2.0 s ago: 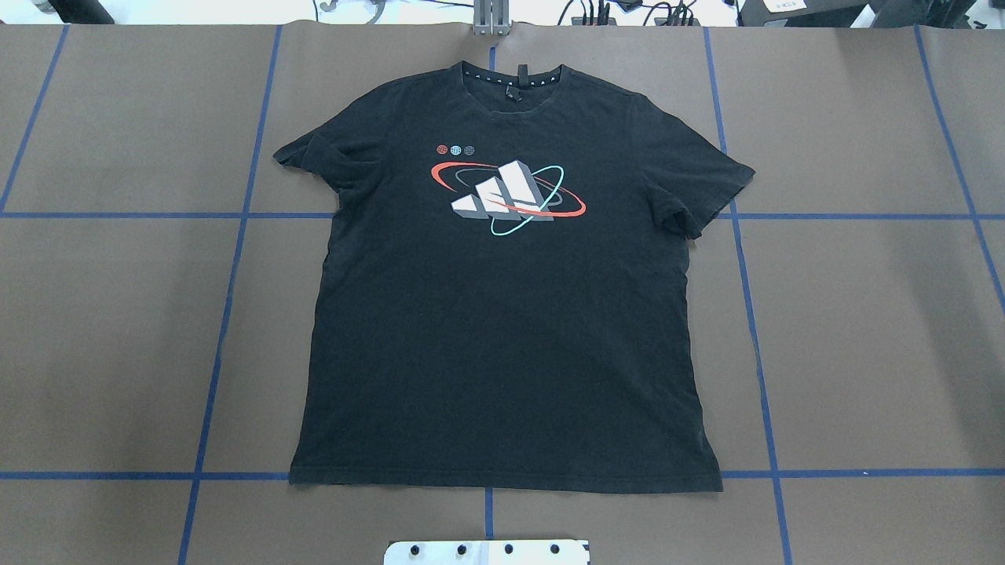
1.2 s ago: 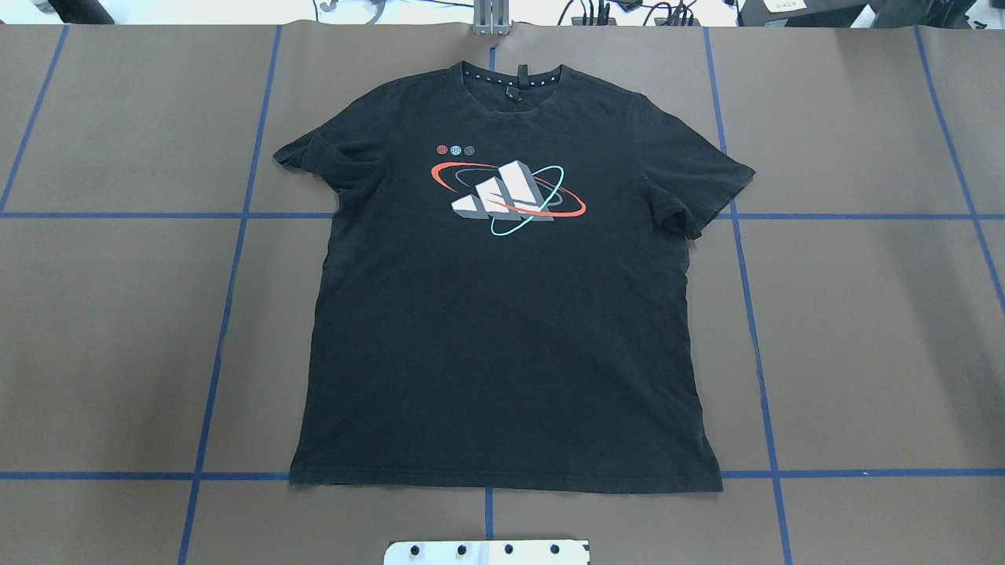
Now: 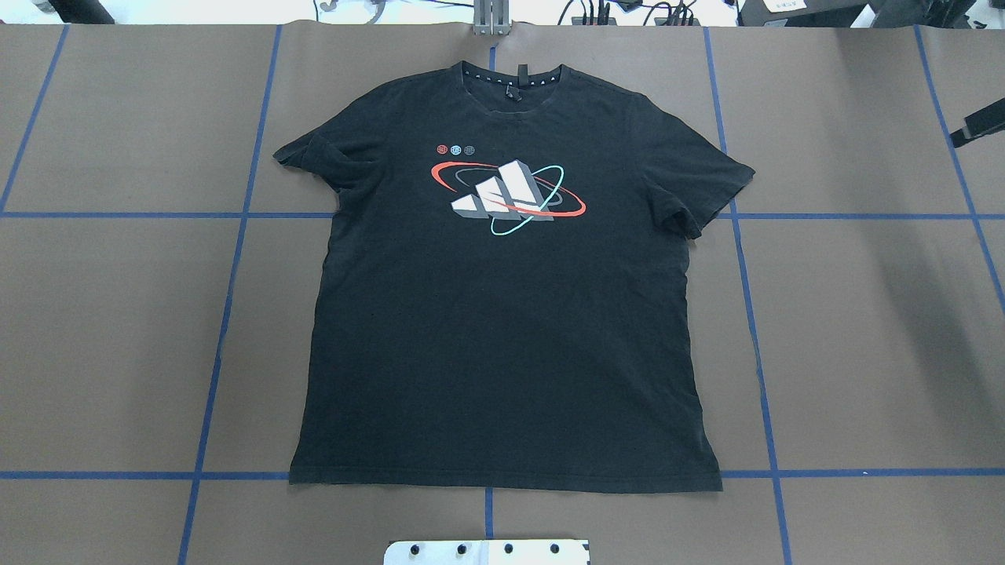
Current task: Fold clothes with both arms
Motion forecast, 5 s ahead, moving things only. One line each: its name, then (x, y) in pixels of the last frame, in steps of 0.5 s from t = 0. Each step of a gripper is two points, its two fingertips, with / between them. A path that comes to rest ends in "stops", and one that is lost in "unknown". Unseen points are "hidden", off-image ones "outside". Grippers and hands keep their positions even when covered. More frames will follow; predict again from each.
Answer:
robot's left gripper: outside (38, 51)/(87, 64) (95, 63)/(140, 65) (113, 69)/(157, 71) stops
robot's right gripper: (909, 141)/(957, 130) (787, 120)/(835, 116) (719, 150)/(765, 143) (719, 171)/(763, 165) (722, 175)/(758, 169) (734, 173)/(739, 172) (726, 161)/(726, 161) (678, 134)/(679, 134) (600, 132)/(601, 132) (579, 130)/(579, 130) (562, 126)/(563, 126)

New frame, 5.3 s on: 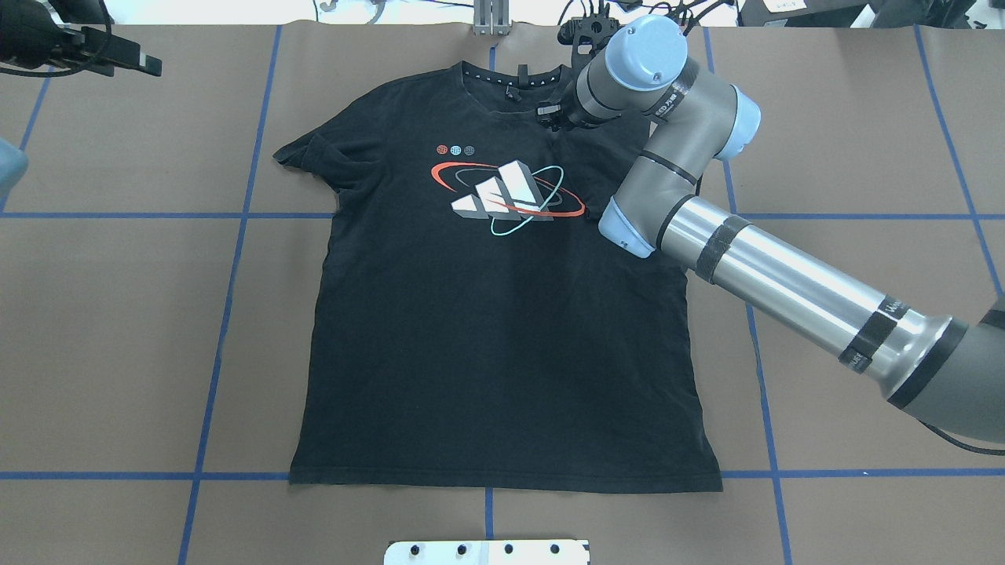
robot's left gripper: (116, 69)/(161, 69) (179, 73)/(225, 73) (242, 102)/(286, 99) (273, 131)/(295, 130) (272, 139)/(292, 139) (270, 141)/(290, 141) (272, 143)/(291, 143) (274, 149)/(294, 149) stops
robot's right gripper: (552, 127)/(566, 126) (523, 109)/(571, 115) (532, 106)/(586, 117) (539, 109)/(593, 121) (540, 111)/(594, 123) (542, 113)/(596, 125) (543, 113)/(597, 125) (543, 112)/(597, 124) (543, 110)/(597, 122) stops

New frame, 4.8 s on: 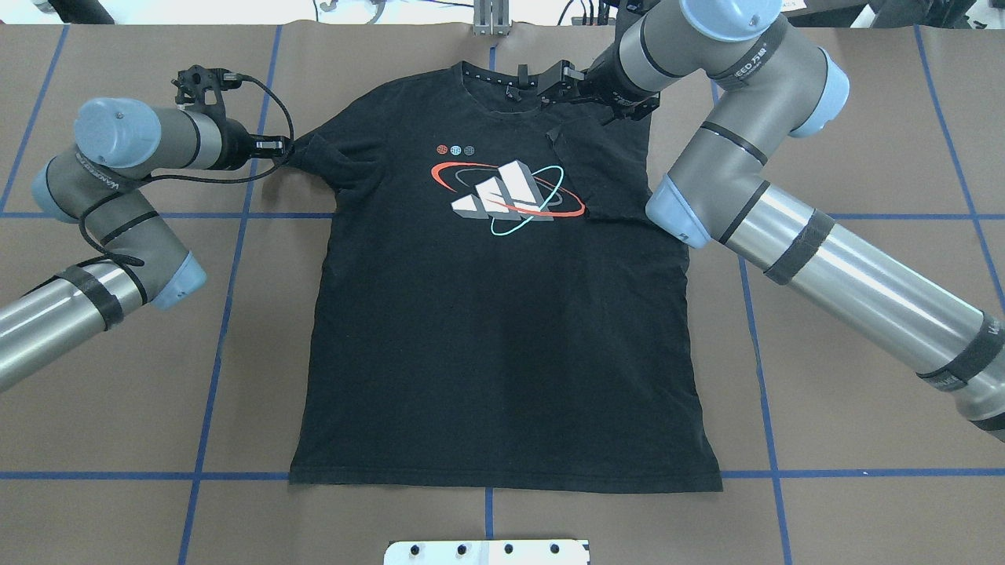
robot's left gripper: (276, 151)/(292, 150) (286, 148)/(287, 148) (295, 126)/(295, 126) (359, 87)/(359, 87) (444, 103)/(444, 103) (453, 100)/(453, 100) (465, 96)/(466, 96) (455, 97)/(484, 86) (426, 102)/(472, 80) (343, 173)/(388, 153) (258, 230)/(307, 209)
robot's right gripper: (546, 105)/(600, 118) (548, 102)/(602, 114) (551, 100)/(605, 113) (569, 106)/(623, 119) (585, 103)/(639, 116) (588, 104)/(641, 117) (588, 104)/(641, 117) (588, 104)/(641, 118) (585, 111)/(638, 127) (638, 158)/(692, 180) (690, 262)/(747, 281)

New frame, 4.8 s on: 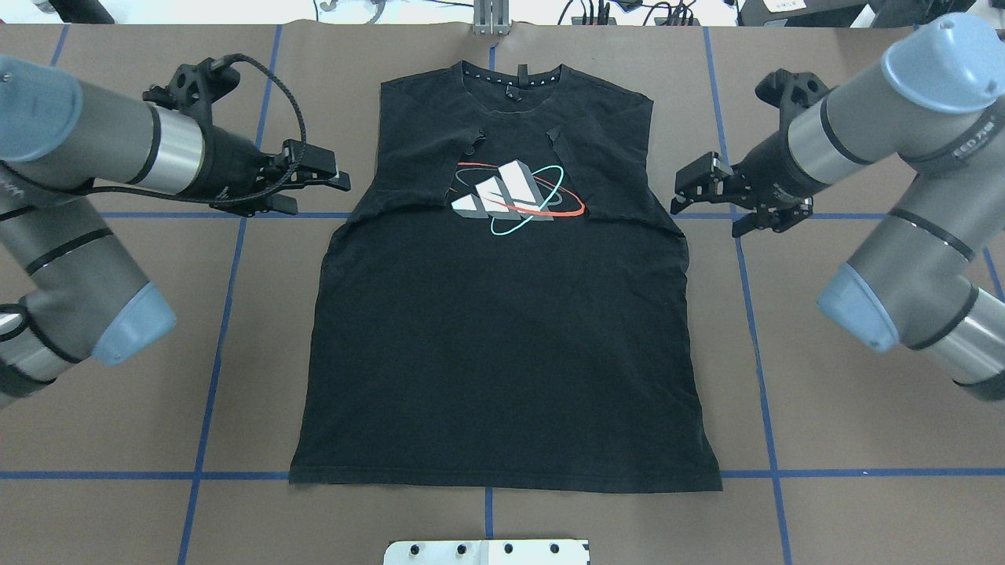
robot's left gripper: (297, 207)/(345, 186) (230, 247)/(277, 227) (220, 252)/(266, 232) (220, 250)/(266, 231) (220, 250)/(266, 231) (219, 250)/(265, 231) (218, 250)/(264, 231) (217, 251)/(263, 232) (217, 252)/(263, 233) (219, 280)/(266, 262) (228, 379)/(272, 357)
robot's right gripper: (673, 210)/(729, 231) (692, 323)/(748, 339) (693, 422)/(748, 433) (685, 459)/(740, 467) (682, 474)/(733, 480) (682, 479)/(727, 484) (685, 481)/(726, 486) (687, 483)/(720, 486) (698, 485)/(700, 485) (693, 474)/(695, 474) (687, 464)/(688, 464)

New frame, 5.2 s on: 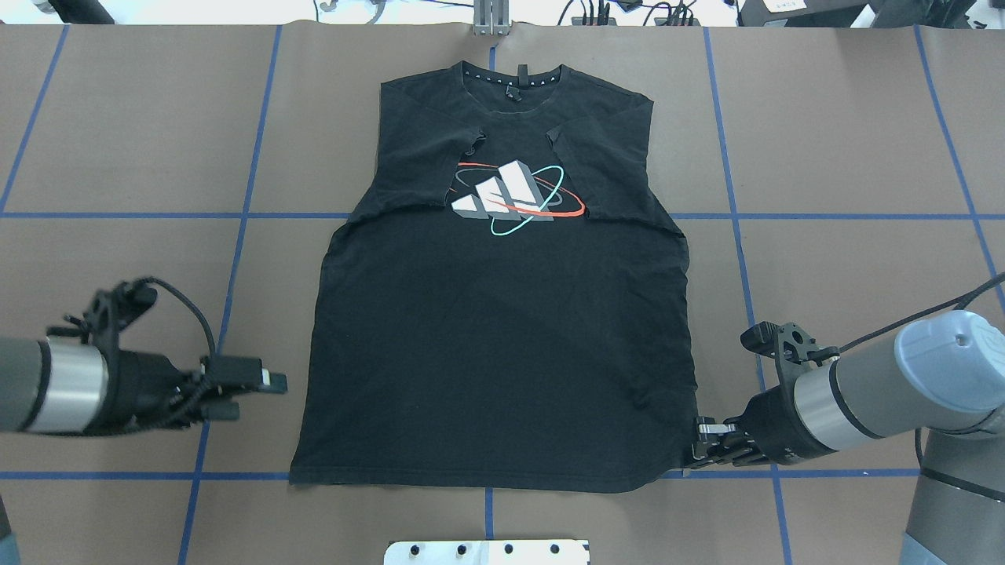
black printed t-shirt: (506, 290) (505, 290) (504, 288) (504, 287) (504, 287) (504, 287) (504, 287) (502, 292) (497, 305) (497, 367) (500, 359)
robot's left gripper: (245, 415)/(289, 392) (277, 456)/(322, 433) (286, 459)/(332, 436) (285, 464)/(331, 442) (291, 472)/(335, 452) (293, 472)/(334, 453) (306, 470)/(327, 460) (320, 466)/(321, 466) (296, 484)/(297, 483) (266, 563)/(268, 562) (253, 562)/(254, 561)
robot's right gripper: (685, 459)/(687, 460) (685, 449)/(686, 450) (688, 445)/(690, 445) (694, 438)/(696, 438) (696, 437)/(697, 437) (695, 435)/(696, 435) (700, 431)/(702, 431) (702, 429)/(704, 429) (720, 440)/(721, 440) (780, 511)/(782, 512) (797, 490)/(798, 491)

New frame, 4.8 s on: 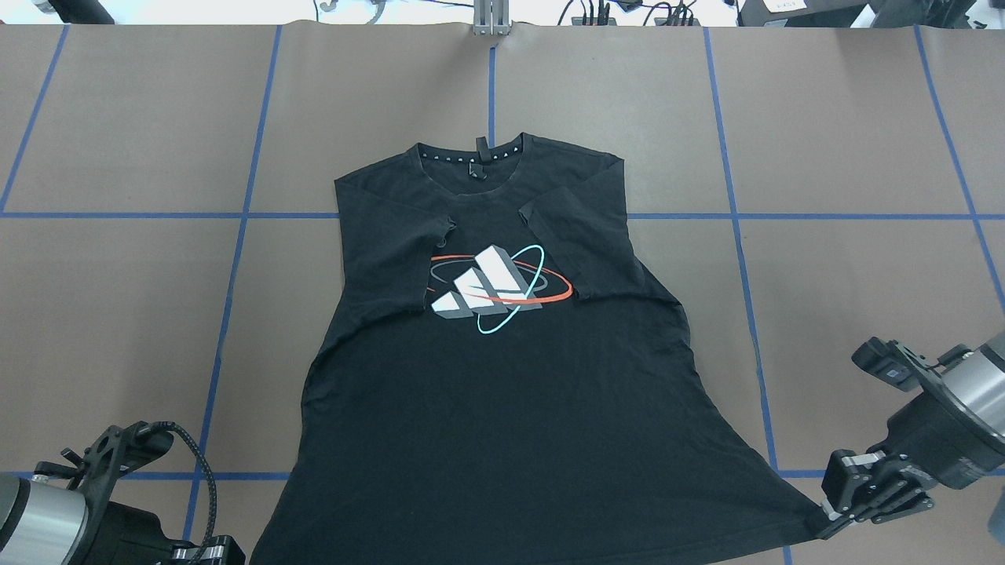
black printed t-shirt: (504, 381) (495, 331) (499, 297) (501, 271) (497, 260) (494, 255) stops
robot's left gripper: outside (242, 493)/(243, 493) (283, 357)/(284, 357) (285, 231)/(286, 231) (294, 192)/(295, 192) (302, 184)/(303, 183) (306, 174)/(307, 173) (315, 166)/(316, 166) (306, 166)/(329, 152) (280, 153)/(323, 125) (278, 147)/(322, 118)
robot's right gripper: (813, 528)/(814, 528) (762, 405)/(763, 406) (745, 261)/(746, 262) (731, 191)/(732, 192) (707, 158)/(708, 159) (683, 146)/(684, 147) (683, 147)/(684, 148) (674, 143)/(675, 144) (658, 137)/(675, 151) (650, 138)/(688, 170) (664, 226)/(704, 255)

